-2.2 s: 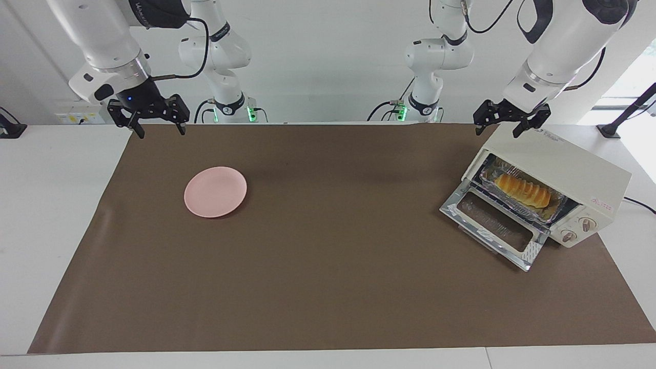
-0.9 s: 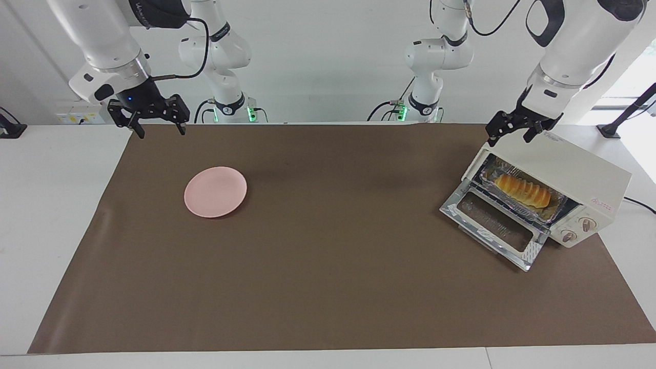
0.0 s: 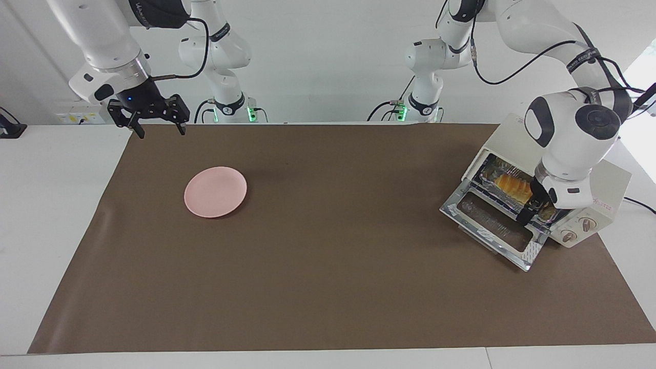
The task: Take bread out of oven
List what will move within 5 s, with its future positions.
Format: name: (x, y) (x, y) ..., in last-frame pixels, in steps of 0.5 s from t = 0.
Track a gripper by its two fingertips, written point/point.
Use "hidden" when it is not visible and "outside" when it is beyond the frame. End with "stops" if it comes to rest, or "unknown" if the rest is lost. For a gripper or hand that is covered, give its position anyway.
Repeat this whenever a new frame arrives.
golden ridged bread loaf: (524, 191) (524, 191) (520, 193) (470, 197) (384, 202) (365, 205) (353, 208) stops
aluminium foil tray: (521, 191) (521, 191) (518, 192) (468, 194) (384, 195) (363, 200) (350, 204) stops
robot's left gripper: (524, 223)/(541, 202) (509, 225)/(522, 204) (506, 214)/(511, 208) (475, 216)/(476, 216) (362, 202)/(362, 202) (329, 209)/(330, 209) (326, 210)/(344, 210) (411, 188)/(442, 183) (478, 135)/(510, 136) stops
robot's right gripper: (144, 135)/(182, 132) (144, 135)/(182, 132) (144, 135)/(182, 132) (144, 135)/(182, 132) (144, 135)/(182, 132) (144, 135)/(182, 132) (144, 135)/(182, 132) (144, 135)/(182, 132) (145, 135)/(183, 132) (155, 135)/(193, 131) (209, 153)/(245, 150)

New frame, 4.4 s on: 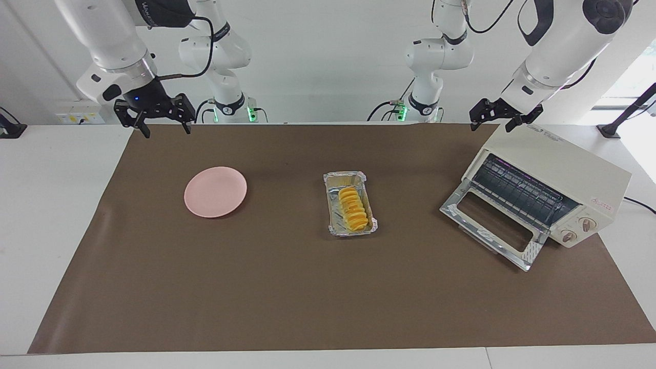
golden ridged bread loaf: (353, 208) (353, 208) (353, 208) (353, 208) (353, 208) (353, 209) (353, 211) (344, 216) (296, 234) (247, 255) (232, 269)
aluminium foil tray: (350, 204) (350, 204) (350, 204) (350, 204) (350, 204) (349, 204) (349, 205) (341, 209) (292, 227) (240, 249) (224, 263)
robot's right gripper: (150, 135)/(188, 131) (192, 145)/(228, 142) (282, 184)/(313, 183) (317, 211)/(346, 213) (315, 218)/(343, 221) (318, 223)/(338, 223) (331, 224)/(331, 224) (323, 224)/(324, 224) (269, 247)/(270, 247) (216, 268)/(217, 268) (200, 286)/(201, 286)

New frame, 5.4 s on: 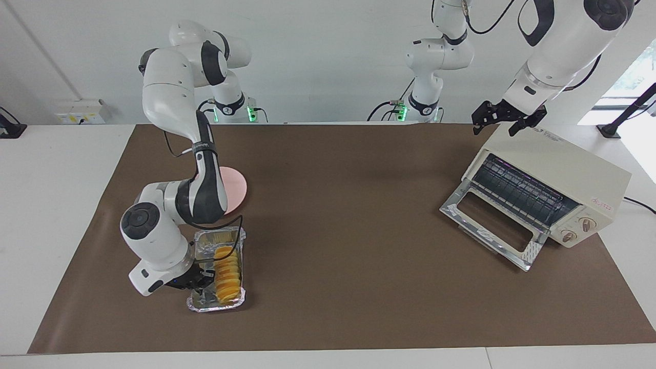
golden ridged bread loaf: (227, 275) (227, 276) (228, 276) (228, 276) (227, 276) (222, 273) (215, 256) (208, 214) (217, 187) (222, 186) (224, 190)
robot's right gripper: (198, 291)/(199, 291) (186, 280)/(207, 278) (201, 273)/(235, 270) (204, 277)/(237, 273) (207, 278)/(238, 275) (215, 279)/(224, 278) (211, 263)/(214, 263) (203, 211)/(206, 211) (216, 185)/(218, 185) (220, 185)/(223, 185) (219, 189)/(225, 188)

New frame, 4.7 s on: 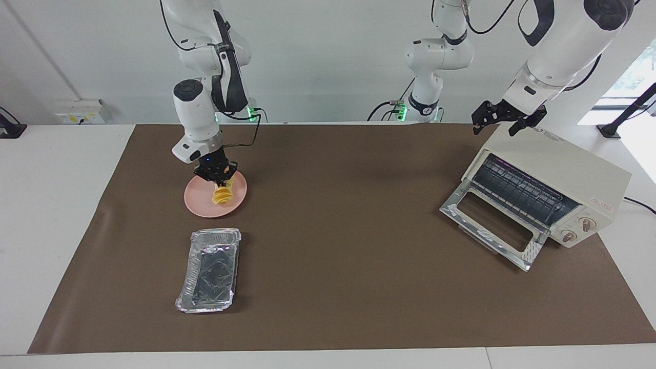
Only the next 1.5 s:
robot's right gripper: (221, 188)/(223, 188) (209, 188)/(226, 187) (168, 182)/(201, 178) (141, 159)/(178, 155)

